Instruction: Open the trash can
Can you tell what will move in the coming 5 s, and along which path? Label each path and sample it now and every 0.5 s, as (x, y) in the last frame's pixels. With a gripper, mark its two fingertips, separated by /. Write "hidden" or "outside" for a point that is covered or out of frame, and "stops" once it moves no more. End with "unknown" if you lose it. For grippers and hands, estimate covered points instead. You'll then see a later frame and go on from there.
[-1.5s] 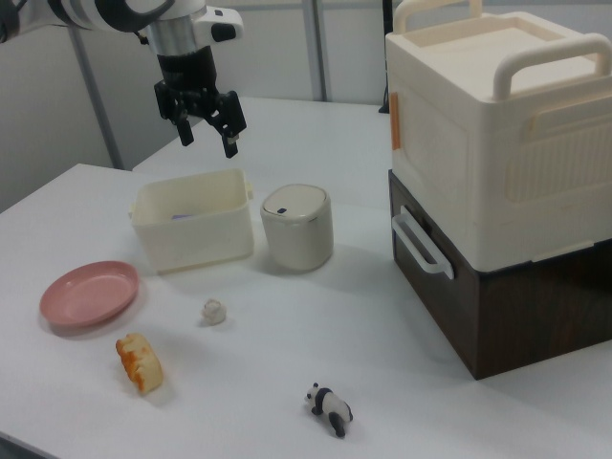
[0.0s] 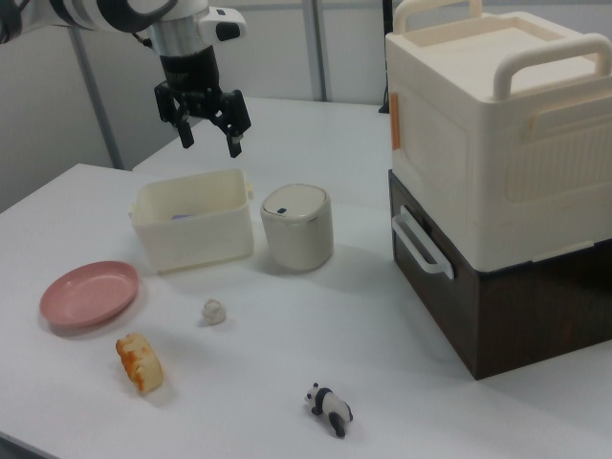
gripper: (235, 154)/(192, 146) (235, 154)/(192, 146) (237, 156)/(192, 150) (237, 157)/(193, 151) (218, 164)/(211, 163) (229, 174)/(228, 174) (265, 176)/(265, 176) (279, 186)/(278, 186) (279, 198)/(279, 198) (284, 202)/(283, 202) (287, 210)/(286, 210)

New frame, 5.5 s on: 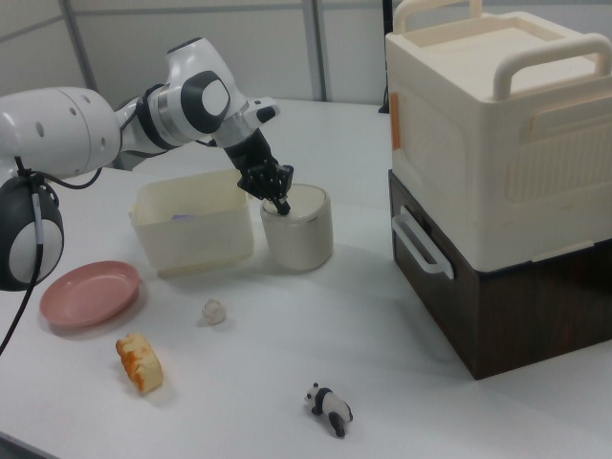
small cream trash can with hinged lid: (297, 227) (298, 227) (299, 223) (299, 218) (299, 213) stops
gripper: (287, 211)/(287, 211) (289, 212)/(289, 212) (270, 173)/(270, 173) (231, 150)/(231, 150) (202, 135)/(202, 135) (209, 152)/(209, 152) (217, 162)/(216, 162) (229, 163)/(202, 159) (234, 165)/(190, 160) (232, 163)/(188, 156) (227, 159)/(188, 149)

